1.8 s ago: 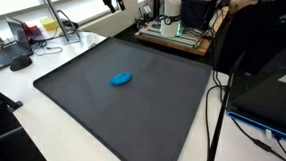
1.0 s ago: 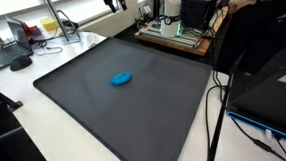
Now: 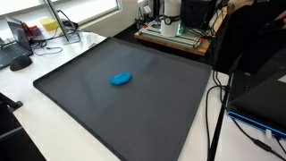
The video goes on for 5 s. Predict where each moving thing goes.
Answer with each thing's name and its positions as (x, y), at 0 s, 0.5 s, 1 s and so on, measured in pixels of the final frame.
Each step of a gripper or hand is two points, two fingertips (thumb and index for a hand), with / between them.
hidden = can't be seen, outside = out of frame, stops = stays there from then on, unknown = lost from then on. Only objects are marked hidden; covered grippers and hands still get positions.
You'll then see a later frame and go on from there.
teal spoon with black block handle: (274, 25) (198, 22) (177, 18) (170, 14) (163, 10) (158, 8) (155, 7) (147, 7) (141, 7) (139, 10) (135, 19)
human hand with wristwatch: (274, 20)/(282, 24) (206, 16)/(198, 24) (183, 12)/(175, 20) (171, 9)/(167, 15) (159, 6)/(160, 10) outside outside outside outside outside outside
gripper: outside outside outside outside outside outside outside outside outside outside (130, 5)/(140, 7)

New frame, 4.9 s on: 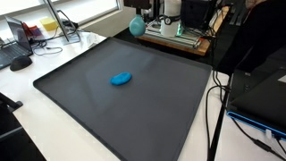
teal spoon with black block handle: (138, 14) (129, 31) (120, 46) (119, 54) (117, 60) (117, 61) (118, 62) (118, 63) (118, 66) (118, 72) (118, 73)
gripper: (132, 0)/(142, 2) (122, 19)/(132, 22) (115, 36)/(125, 40) (112, 47)/(120, 51) (113, 51)/(121, 55) (113, 51)/(121, 55) (115, 52)/(123, 57) (116, 52)/(125, 58) (118, 57)/(126, 64) (119, 63)/(127, 71) (120, 68)/(127, 75)

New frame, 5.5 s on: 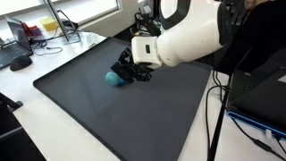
teal spoon with black block handle: (118, 75) (119, 77) (119, 78) (115, 73) (111, 67) (109, 65) stops
gripper: (120, 68)/(127, 76) (120, 68)/(127, 76) (119, 71)/(127, 78) (113, 64)/(121, 71) (108, 56)/(116, 62) (105, 55)/(113, 58) (103, 55)/(110, 57) (102, 55)/(110, 57) (105, 55)/(112, 55) (103, 54)/(109, 52) (102, 58)/(107, 55)

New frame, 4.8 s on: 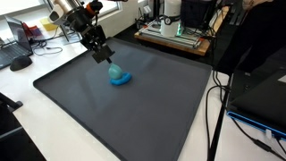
teal spoon with black block handle: (109, 62) (107, 65) (106, 68) (104, 69) (100, 66) (101, 65) (107, 65) (107, 65) (104, 63) (102, 59) (105, 56)
gripper: (102, 56)/(108, 53) (101, 60)/(105, 57) (100, 63)/(104, 60) (98, 64)/(102, 61) (95, 61)/(99, 58) (97, 58)/(101, 57) (103, 57)/(108, 58) (103, 56)/(109, 57) (100, 55)/(106, 57) (99, 49)/(105, 52) (103, 46)/(108, 49)

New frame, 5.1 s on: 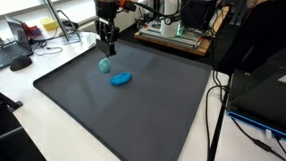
teal spoon with black block handle: (105, 55) (111, 54) (115, 52) (115, 52) (114, 57) (111, 61) (108, 66) (106, 72) (102, 77) (99, 79) (93, 80)
gripper: (104, 46)/(109, 50) (109, 45)/(115, 49) (113, 41)/(120, 46) (112, 40)/(120, 46) (111, 46)/(119, 53) (107, 51)/(116, 58) (105, 56)/(113, 63) (103, 65)/(112, 72) (97, 69)/(106, 75) (93, 71)/(101, 77) (88, 70)/(95, 75)

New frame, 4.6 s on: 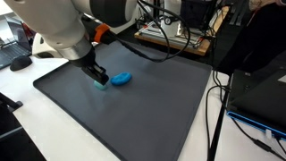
teal spoon with black block handle: (98, 79) (92, 80) (87, 80) (88, 75) (96, 68) (101, 62) (107, 56) (114, 51) (122, 48) (121, 51) (119, 58)
gripper: (92, 71)/(100, 76) (87, 70)/(93, 75) (79, 72)/(84, 77) (82, 66)/(87, 70) (90, 57)/(96, 60) (99, 45)/(105, 48) (104, 42)/(110, 44) (109, 42)/(115, 43) (115, 39)/(120, 39) (114, 44)/(118, 44) (111, 52)/(114, 54)

